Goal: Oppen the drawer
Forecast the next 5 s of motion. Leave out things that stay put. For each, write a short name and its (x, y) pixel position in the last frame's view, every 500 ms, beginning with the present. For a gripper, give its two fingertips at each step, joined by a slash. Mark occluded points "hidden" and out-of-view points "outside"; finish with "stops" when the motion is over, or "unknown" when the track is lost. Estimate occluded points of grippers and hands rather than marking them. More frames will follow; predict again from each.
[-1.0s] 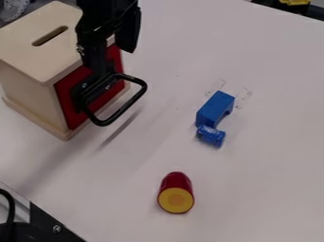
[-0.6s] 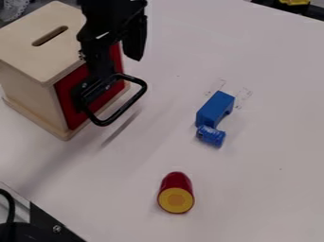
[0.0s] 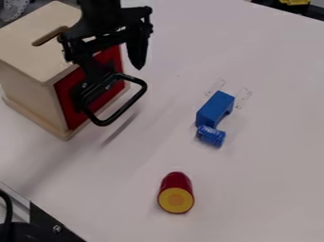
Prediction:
red-fronted wooden drawer with black handle: (74, 79) (74, 79) (74, 79) (74, 79) (74, 79) (75, 80) (77, 81) (86, 85) (100, 91) (107, 94) (110, 96)
black robot gripper: (98, 82)/(139, 69) (96, 92)/(144, 93) (106, 98)/(149, 103) (115, 104)/(153, 113) (121, 110)/(155, 121) (127, 112)/(148, 122) (132, 113)/(140, 119) (141, 118)/(150, 124) (158, 126)/(167, 132) (166, 128)/(175, 134) (170, 130)/(179, 135)

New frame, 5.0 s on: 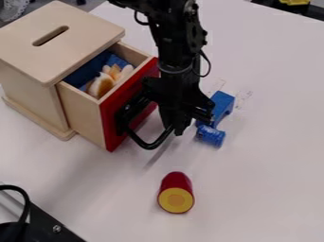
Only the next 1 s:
black robot gripper: (170, 130)/(179, 135) (169, 122)/(189, 132) (168, 113)/(200, 128)

